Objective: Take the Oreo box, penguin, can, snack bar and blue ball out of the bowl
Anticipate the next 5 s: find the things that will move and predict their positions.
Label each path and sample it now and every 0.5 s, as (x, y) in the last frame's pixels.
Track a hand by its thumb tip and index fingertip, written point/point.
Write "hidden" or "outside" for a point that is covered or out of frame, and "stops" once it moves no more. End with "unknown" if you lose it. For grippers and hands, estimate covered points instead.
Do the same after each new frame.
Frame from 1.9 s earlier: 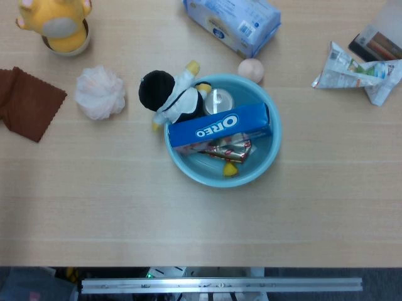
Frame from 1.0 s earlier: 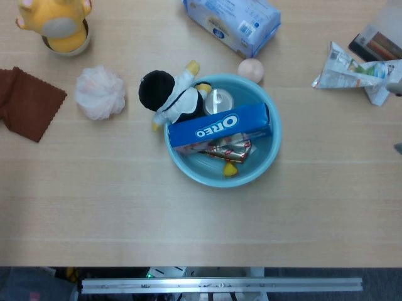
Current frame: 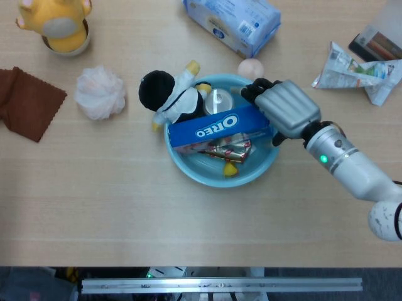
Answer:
blue Oreo box: (220, 129) (218, 126) (228, 114) (323, 88) (351, 102) (355, 124) (354, 132) stops
black and white plush penguin: (174, 97) (174, 97) (172, 94) (171, 93) (171, 93) (171, 93) (171, 93) (171, 93) (169, 93) (156, 89) (156, 86)
silver-topped can: (219, 104) (218, 104) (216, 105) (215, 105) (215, 105) (215, 105) (215, 105) (215, 105) (213, 106) (199, 112) (195, 115)
gold foil snack bar: (219, 144) (218, 143) (214, 142) (213, 142) (213, 142) (213, 142) (213, 142) (213, 142) (209, 142) (187, 146) (180, 146)
blue ball: hidden hidden (242, 119) (242, 119) (242, 119) (242, 119) (242, 119) (242, 119) (238, 121) (222, 132) (216, 139)
light blue plastic bowl: (223, 130) (222, 130) (219, 130) (219, 130) (219, 130) (219, 130) (219, 130) (219, 130) (214, 131) (192, 137) (186, 138)
small yellow toy: (230, 169) (229, 169) (225, 169) (224, 169) (224, 169) (224, 169) (224, 169) (224, 169) (218, 170) (189, 176) (178, 177)
green and white glue stick: hidden hidden hidden (217, 139) (217, 139) (217, 139) (217, 139) (217, 139) (213, 140) (192, 144) (186, 147)
right robot hand: (267, 145)/(231, 90) (252, 133)/(231, 99) (265, 120)/(246, 88) (363, 103)/(346, 68) (385, 115)/(376, 82) (389, 132)/(380, 101) (377, 132)/(363, 91) (340, 130)/(319, 91) (291, 134)/(267, 101) (261, 142)/(236, 110) (282, 131)/(254, 95)

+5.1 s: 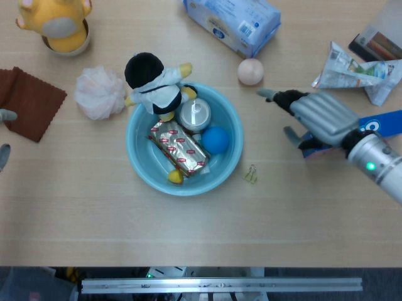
black and white plush penguin: (156, 85) (156, 85) (156, 85) (157, 85) (157, 84) (157, 86) (157, 86) (146, 84) (101, 74) (57, 102) (49, 103)
left robot hand: (7, 145)/(16, 116) (56, 134)/(72, 90) (121, 116)/(143, 66) (139, 103)/(161, 56) (147, 93)/(169, 48) (146, 94)/(169, 52) (149, 92)/(168, 57) (140, 88)/(151, 61) (93, 81)/(102, 50) (49, 111)/(62, 79) (32, 114)/(47, 75)
right robot hand: (286, 129)/(258, 92) (369, 98)/(350, 44) (385, 90)/(371, 30) (393, 93)/(381, 33) (400, 95)/(389, 35) (401, 98)/(392, 38) (401, 99)/(397, 38) outside outside outside outside

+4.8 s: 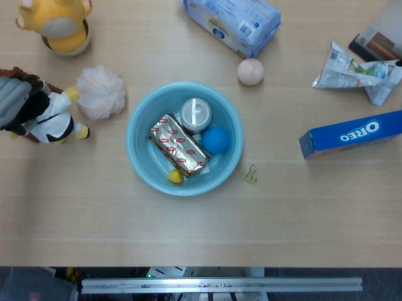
black and white plush penguin: (42, 112) (60, 90) stops
silver-topped can: (195, 115) (195, 115) (195, 115) (195, 115) (195, 115) (195, 115) (195, 115) (195, 115) (193, 114) (198, 107) (246, 81)
left robot hand: (33, 122)/(49, 90) (31, 103)/(44, 53) (31, 117)/(45, 63) (27, 123)/(38, 70) (21, 127)/(31, 74) (18, 128)/(28, 74) (17, 128)/(28, 75) (18, 129)/(29, 76) (17, 128)/(28, 75) (16, 127)/(27, 73) (15, 125)/(25, 71)
right robot hand: outside (371, 114)/(355, 55) (297, 127)/(265, 76) (249, 128)/(219, 85) (207, 129)/(177, 92) (197, 131)/(170, 95) (195, 133)/(168, 102) (196, 134)/(174, 108) (198, 131)/(174, 107) (208, 121)/(183, 95) (261, 94)/(237, 61)

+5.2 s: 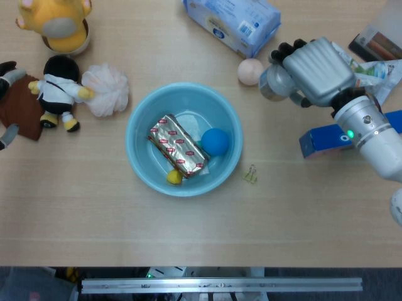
silver-topped can: (278, 82) (291, 106) (300, 115) (300, 113) stops
left robot hand: (16, 125)/(26, 71) (16, 129)/(27, 76) (24, 133)/(37, 80) (33, 135)/(50, 84) (61, 139)/(84, 95) (107, 146)/(136, 111) (143, 153)/(173, 123) (168, 154)/(203, 129) (165, 152)/(197, 129) (163, 155)/(192, 133) (163, 156)/(193, 134)
right robot hand: (291, 95)/(270, 61) (301, 116)/(283, 87) (310, 126)/(290, 97) (315, 122)/(286, 77) (339, 104)/(312, 54) (386, 98)/(361, 38) (391, 98)/(372, 38) (392, 102)/(375, 45) (395, 104)/(379, 47) (397, 106)/(382, 49) (400, 109)/(386, 52)

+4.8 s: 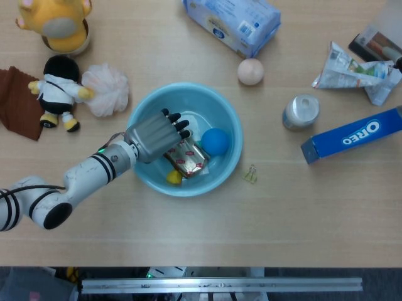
gold foil snack bar: (178, 146) (178, 146) (178, 146) (178, 146) (178, 148) (175, 156) (174, 157) (175, 159) (177, 159) (177, 159) (172, 161)
blue ball: (215, 142) (215, 142) (215, 142) (215, 142) (214, 143) (213, 145) (213, 150) (211, 152) (205, 134) (208, 136) (199, 135)
light blue plastic bowl: (184, 139) (184, 139) (184, 139) (184, 139) (184, 140) (182, 143) (182, 144) (180, 144) (180, 144) (180, 144) (174, 148)
small yellow toy: (174, 177) (174, 177) (174, 177) (174, 177) (174, 178) (173, 182) (173, 182) (172, 182) (172, 182) (172, 182) (168, 186)
green and white glue stick: (191, 143) (191, 143) (191, 143) (191, 143) (191, 145) (192, 149) (192, 150) (191, 150) (192, 150) (192, 151) (193, 156)
left robot hand: (163, 156)/(192, 134) (164, 156)/(195, 134) (162, 160)/(194, 136) (163, 162)/(196, 138) (166, 163)/(196, 141) (170, 163)/(192, 145) (168, 157)/(190, 142) (168, 157)/(185, 145) (171, 155)/(195, 135) (172, 159)/(196, 142) (170, 157)/(186, 145)
right robot hand: (398, 108)/(383, 50) (401, 112)/(389, 54) (401, 113)/(393, 55) outside outside outside outside outside outside outside outside

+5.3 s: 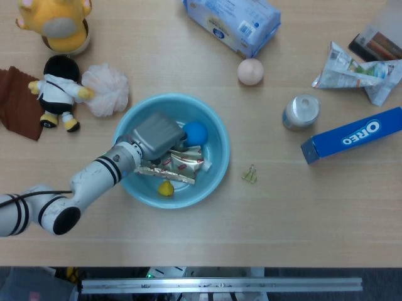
gold foil snack bar: (170, 162) (162, 132) (136, 107) (110, 84) (99, 95) stops
blue ball: (194, 134) hidden (147, 165) (156, 177) stops
small yellow toy: (166, 189) (166, 189) (167, 189) (173, 189) stops
green and white glue stick: (194, 159) (183, 141) (184, 145) (187, 151) (187, 151) (185, 146) (186, 147) (187, 150) stops
left robot hand: (168, 156)/(180, 147) (160, 134)/(171, 122) (127, 116)/(137, 92) (98, 90)/(105, 65) (87, 85)/(98, 64) (92, 99)/(106, 75) (109, 137)/(122, 120) (92, 131)/(111, 98) (60, 153)/(74, 130) (77, 169)/(89, 152) (99, 171)/(109, 157)
right robot hand: outside outside outside outside outside outside (401, 108)/(384, 49) (384, 120)/(363, 64) (385, 121)/(367, 65) (392, 121)/(377, 63) (398, 122)/(383, 63)

